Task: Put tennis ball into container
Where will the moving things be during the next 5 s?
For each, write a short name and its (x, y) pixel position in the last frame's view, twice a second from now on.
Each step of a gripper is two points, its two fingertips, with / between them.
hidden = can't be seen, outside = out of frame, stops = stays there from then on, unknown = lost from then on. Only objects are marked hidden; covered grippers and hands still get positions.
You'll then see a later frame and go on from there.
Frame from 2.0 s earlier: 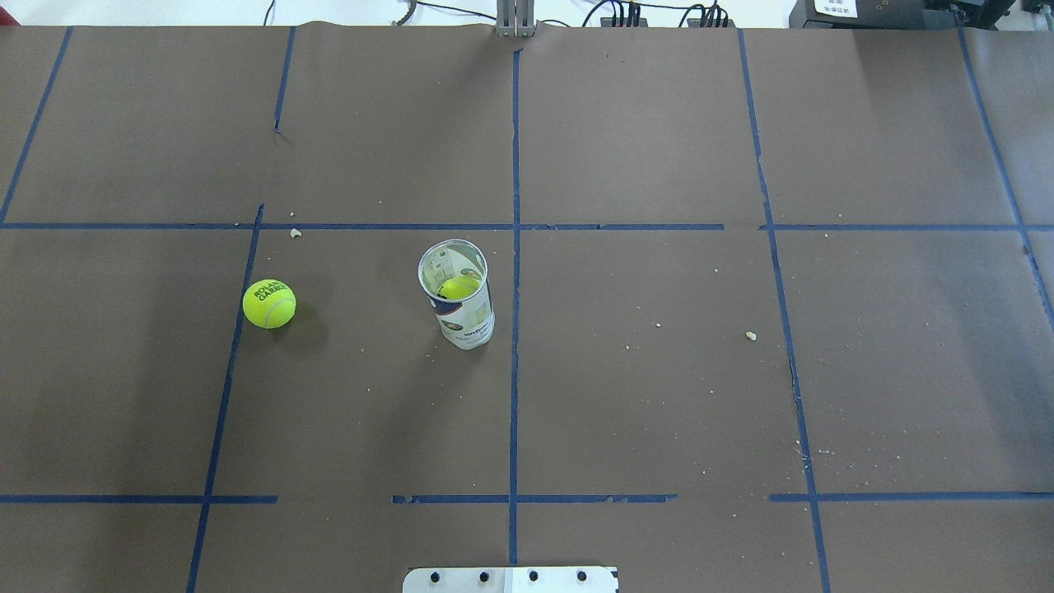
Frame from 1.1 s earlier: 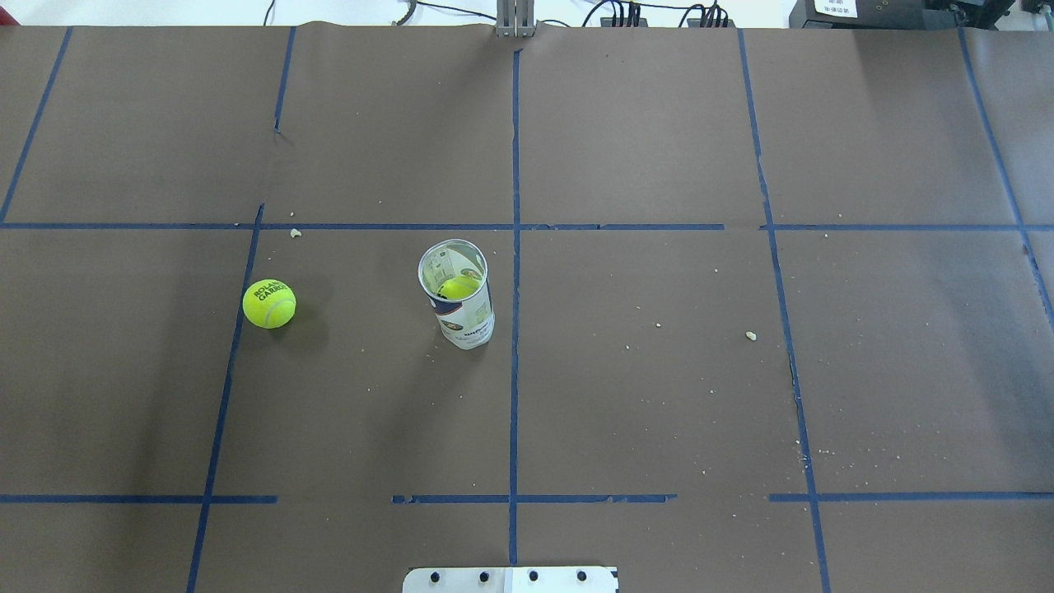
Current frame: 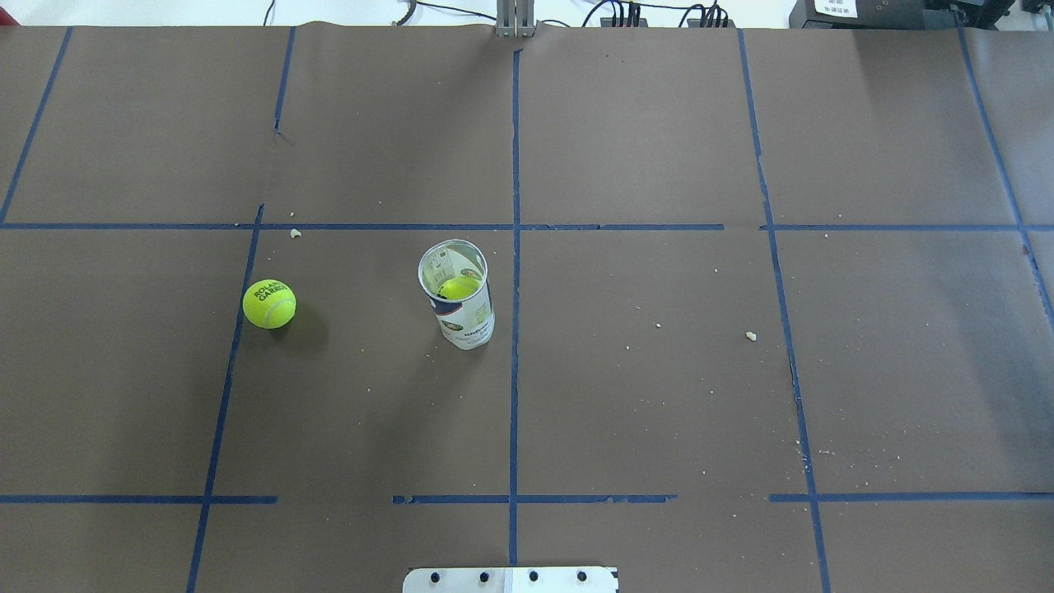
yellow tennis ball: (268, 303) (268, 303) (268, 303) (268, 303) (268, 303) (268, 303) (266, 301) (236, 269) (205, 237) (279, 226) (383, 225)
robot's left gripper: (6, 186)/(76, 173) (174, 212)/(240, 209) (211, 249)/(275, 249) (222, 275)/(284, 277) (225, 283)/(286, 283) (233, 296)/(293, 296) (235, 305)/(293, 305) (199, 309)/(242, 310) (156, 237)/(213, 235) (257, 227)/(316, 221) (359, 232)/(415, 224)

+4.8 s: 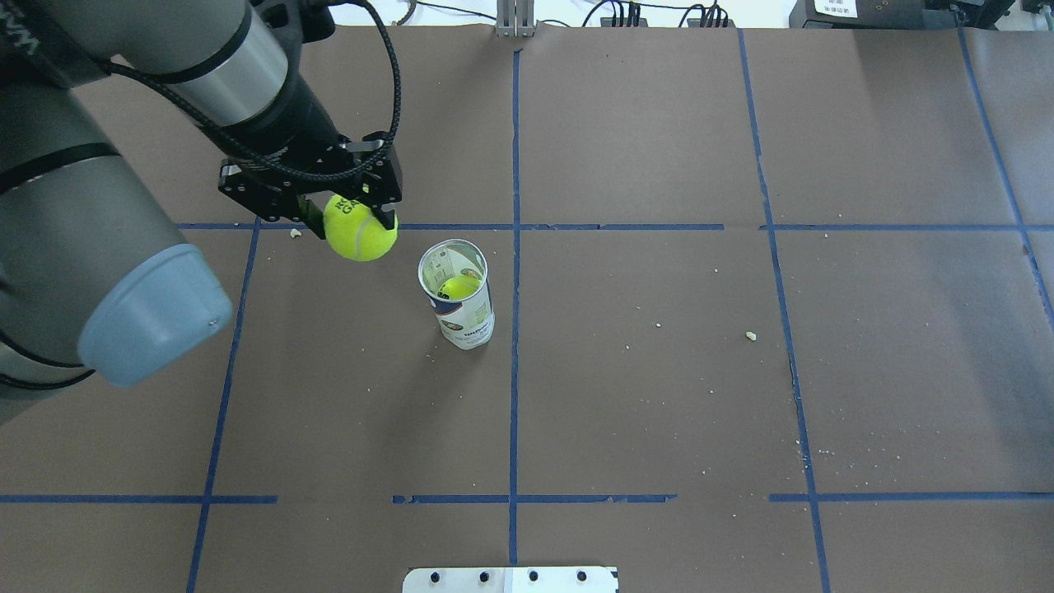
yellow tennis ball: (361, 226) (416, 224) (435, 242) (448, 263) (455, 277) stops
robot's left gripper: (324, 234)/(381, 227) (390, 230)/(444, 221) (409, 246)/(462, 238) (412, 251)/(473, 241) (391, 254)/(471, 241) (341, 234)/(419, 223) (164, 180)/(237, 186) outside/(27, 194) outside outside outside

